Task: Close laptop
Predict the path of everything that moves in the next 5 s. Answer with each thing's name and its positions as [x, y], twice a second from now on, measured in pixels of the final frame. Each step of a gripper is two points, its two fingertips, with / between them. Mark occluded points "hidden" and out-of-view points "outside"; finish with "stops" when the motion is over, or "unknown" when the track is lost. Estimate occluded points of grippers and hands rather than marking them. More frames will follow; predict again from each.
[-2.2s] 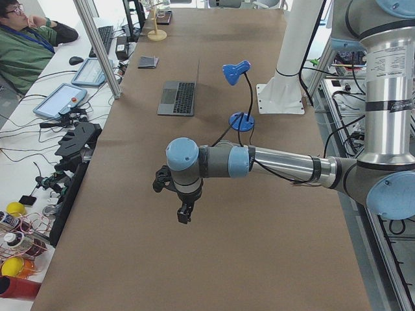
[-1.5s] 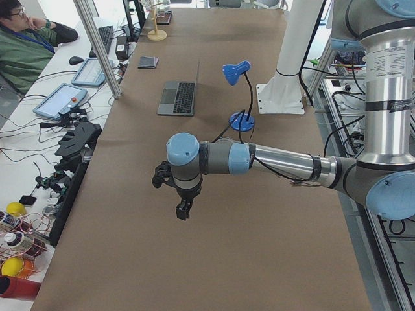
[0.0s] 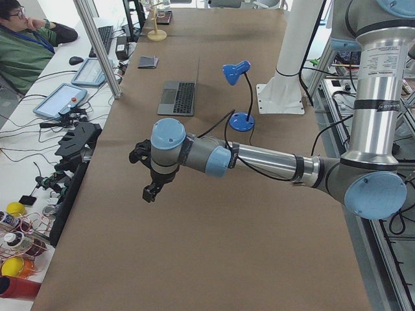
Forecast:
robot's left gripper: [152, 199]/[169, 181] [149, 195]/[165, 178] [153, 190]/[168, 171] [155, 179]/[167, 161] [167, 156]/[169, 153] [183, 130]/[183, 130] [195, 109]/[195, 109] [205, 98]/[205, 98] [209, 93]/[209, 93] [208, 90]/[208, 90] [207, 88]/[207, 88]
robot's right gripper: [211, 5]/outside [212, 6]/[208, 2] [211, 7]/[209, 3] [209, 11]/[208, 8] [206, 17]/[206, 17] [207, 27]/[207, 27] [210, 42]/[210, 42] [216, 51]/[216, 51] [215, 58]/[215, 58] [213, 61]/[213, 61] [209, 61]/[209, 61]

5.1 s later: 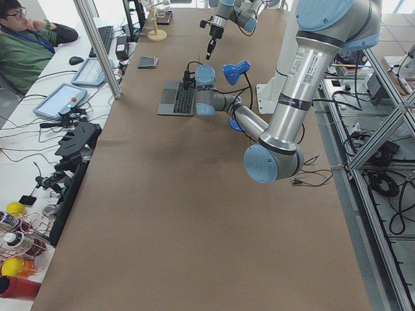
robot's left gripper: [205, 88]/[205, 88] [203, 88]/[203, 88] [201, 88]/[201, 88] [195, 89]/[195, 89] [185, 86]/[185, 86] [176, 92]/[176, 92] [169, 97]/[169, 97] [163, 103]/[163, 103] [161, 109]/[161, 109] [163, 102]/[163, 102] [170, 100]/[170, 99]
robot's right gripper: [208, 60]/[208, 60] [203, 58]/[203, 58] [199, 58]/[199, 58] [195, 59]/[195, 59] [188, 62]/[188, 62] [183, 64]/[183, 64] [180, 68]/[180, 68] [177, 73]/[177, 73] [174, 77]/[174, 77] [174, 74]/[174, 74] [178, 61]/[178, 60]

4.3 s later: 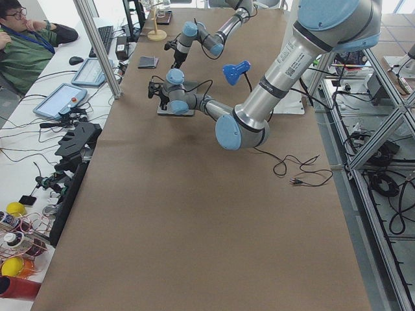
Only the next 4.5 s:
robot's left gripper: [161, 106]/[161, 106] [168, 98]/[168, 98] [168, 110]/[170, 102] [157, 129]/[166, 116] [159, 185]/[171, 168] [170, 210]/[179, 190] [172, 206]/[181, 186] [173, 205]/[182, 185] [179, 206]/[187, 185] [182, 209]/[190, 188]
robot's right gripper: [174, 76]/[174, 76] [177, 66]/[177, 66] [178, 49]/[179, 46] [187, 24]/[187, 18] [206, 8]/[205, 2] [219, 5]/outside stops

